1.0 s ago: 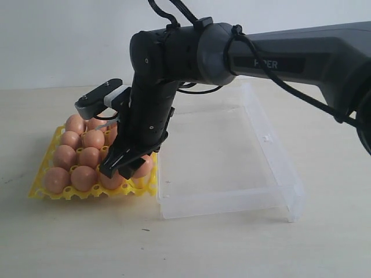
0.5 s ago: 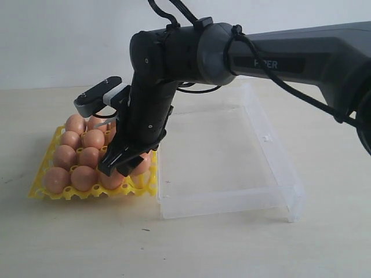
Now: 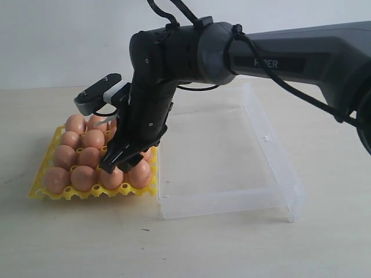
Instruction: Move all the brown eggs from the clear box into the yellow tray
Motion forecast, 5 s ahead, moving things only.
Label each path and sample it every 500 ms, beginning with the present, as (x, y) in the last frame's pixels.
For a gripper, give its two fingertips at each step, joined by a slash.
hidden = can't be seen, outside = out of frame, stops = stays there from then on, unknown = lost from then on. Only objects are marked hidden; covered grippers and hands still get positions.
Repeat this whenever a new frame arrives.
robot's right gripper: (122, 170)/(141, 149) (131, 78)/(146, 67) (278, 27)/(278, 27) (355, 46)/(355, 46) outside outside outside outside outside stops

